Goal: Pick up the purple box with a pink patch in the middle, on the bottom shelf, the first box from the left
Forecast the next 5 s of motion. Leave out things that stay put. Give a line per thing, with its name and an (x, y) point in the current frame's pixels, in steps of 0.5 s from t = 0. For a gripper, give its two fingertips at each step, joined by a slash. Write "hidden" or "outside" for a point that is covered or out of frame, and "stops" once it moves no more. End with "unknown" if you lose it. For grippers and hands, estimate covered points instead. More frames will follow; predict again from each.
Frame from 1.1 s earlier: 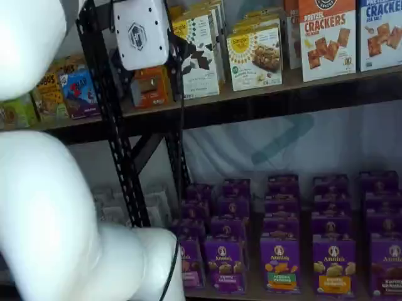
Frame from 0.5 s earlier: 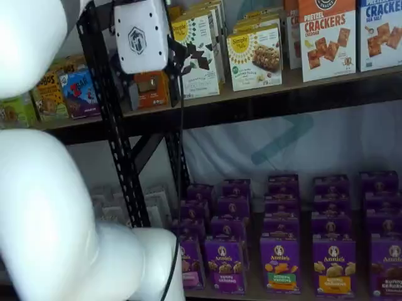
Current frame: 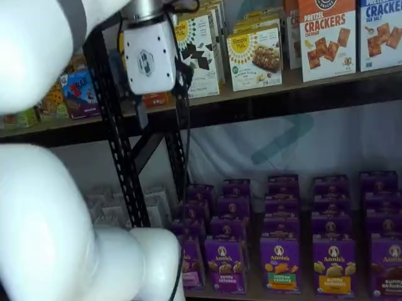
gripper: (145, 123)/(180, 120) (153, 145)/(187, 143) (158, 166)/(190, 166) (161, 190)/(191, 189) (159, 211)/(187, 211) (152, 231)/(179, 231) (145, 249)/(171, 249) (146, 252)/(170, 252) (150, 256)/(174, 256) (156, 255)/(179, 256) (161, 255)/(183, 256)

